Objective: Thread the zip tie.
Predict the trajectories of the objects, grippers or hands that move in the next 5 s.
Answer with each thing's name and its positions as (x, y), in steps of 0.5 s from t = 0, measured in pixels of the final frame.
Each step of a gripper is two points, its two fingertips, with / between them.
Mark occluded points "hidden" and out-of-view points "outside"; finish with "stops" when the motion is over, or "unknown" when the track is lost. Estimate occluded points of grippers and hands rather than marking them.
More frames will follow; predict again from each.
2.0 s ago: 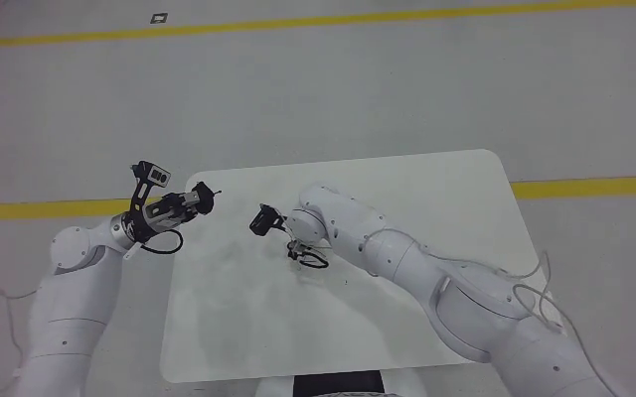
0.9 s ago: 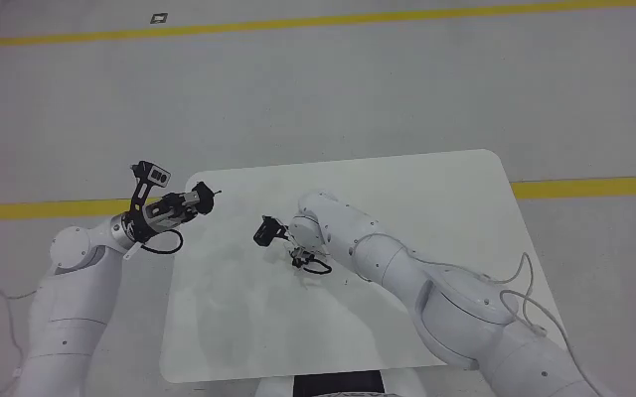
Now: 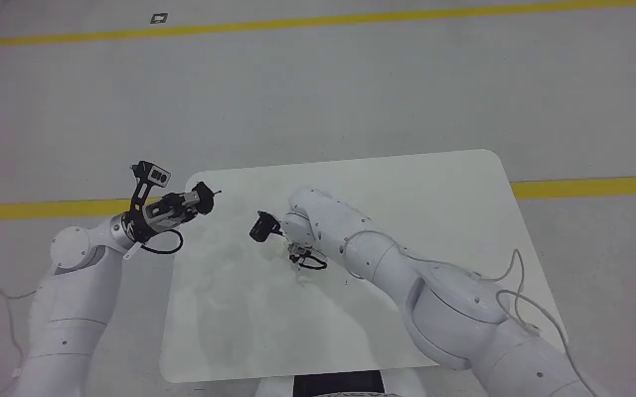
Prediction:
black zip tie: hidden hidden (293, 244) (293, 232) (286, 213) (281, 194) (277, 179) (271, 162) (269, 154) (276, 158) (289, 161)
black zip tie: (209, 196) (209, 196) (209, 196) (209, 196) (209, 196) (209, 196) (209, 196) (209, 196) (216, 193) (234, 187) (253, 188)
robot's left gripper: (213, 192)/(213, 192) (213, 192)/(213, 192) (213, 192)/(213, 192) (213, 192)/(213, 192) (213, 192)/(213, 192) (213, 192)/(213, 192) (213, 192)/(213, 192) (213, 192)/(213, 192) (214, 192)/(213, 192) (240, 186)/(240, 186) (248, 182)/(248, 182)
robot's right gripper: (299, 256)/(299, 255) (300, 252)/(301, 251) (300, 248)/(300, 247) (295, 236)/(295, 236) (285, 227)/(286, 226) (283, 186)/(283, 186) (279, 186)/(280, 186) (270, 157)/(270, 157) (268, 152)/(268, 152) (272, 159)/(272, 159) (279, 160)/(280, 160)

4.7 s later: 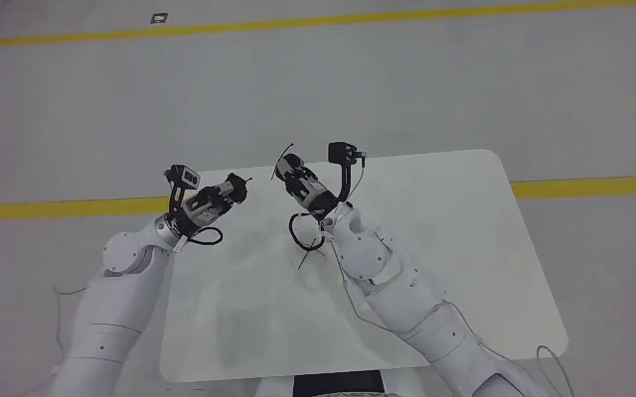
black zip tie: (278, 160) (296, 161) (314, 163) (314, 166) (315, 172) (308, 175) (300, 179) stops
black zip tie: (241, 185) (261, 191) (281, 197) stops
robot's left gripper: (244, 181)/(244, 180) (258, 189)/(257, 189) (285, 193)/(285, 193) stops
robot's right gripper: (279, 160)/(279, 160) (287, 160)/(288, 160) (313, 164)/(313, 164) (312, 165)/(313, 165) (314, 173)/(314, 173) (306, 177)/(306, 177) (298, 182)/(298, 182) stops

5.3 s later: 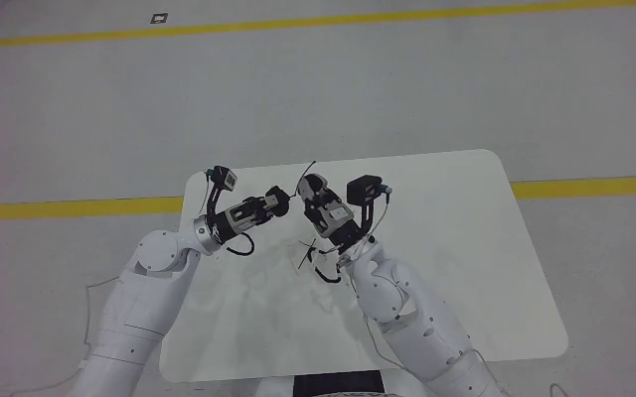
robot's right gripper: (300, 179)/(300, 179) (299, 181)/(300, 180) (300, 180)/(300, 180) (298, 182)/(299, 182) (299, 186)/(299, 186) (302, 185)/(303, 185) (295, 192)/(296, 192) (296, 190)/(297, 190) (297, 190)/(298, 189) (293, 208)/(332, 191) (292, 213)/(337, 188)

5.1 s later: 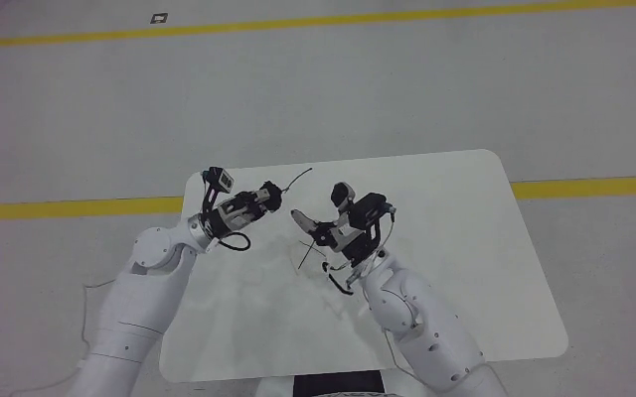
black zip tie: (292, 182) (278, 173) (275, 163) stops
black zip tie: (276, 194) (264, 188) (264, 182) (267, 181) (271, 177) stops
robot's left gripper: (280, 190)/(280, 190) (265, 184)/(264, 184) (269, 183)/(268, 182) (272, 181)/(272, 181) (276, 177)/(276, 176) stops
robot's right gripper: (290, 216)/(338, 186) (284, 228)/(334, 183) (272, 228)/(321, 177) (268, 225)/(315, 172) (270, 211)/(318, 161) (272, 201)/(304, 167) (278, 187)/(285, 179) (273, 189)/(287, 175) (275, 185)/(286, 173) (281, 178)/(281, 177) (287, 177)/(288, 176)

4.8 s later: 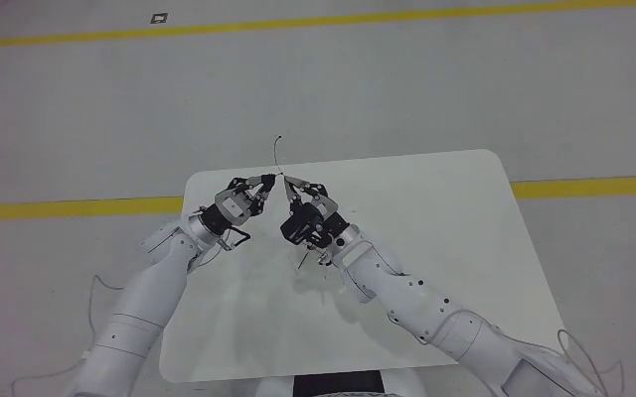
black zip tie: (275, 156) (280, 166) (287, 171) (294, 176) (300, 175) (301, 179) (301, 182) stops
robot's right gripper: (285, 177)/(285, 176) (292, 178)/(293, 178) (305, 177)/(305, 177) (314, 176)/(314, 176) (320, 174)/(320, 174) (327, 172)/(327, 172) (336, 171)/(337, 170) (319, 191)/(354, 161) (326, 211)/(368, 162) (342, 199)/(389, 157) (349, 195)/(397, 155)

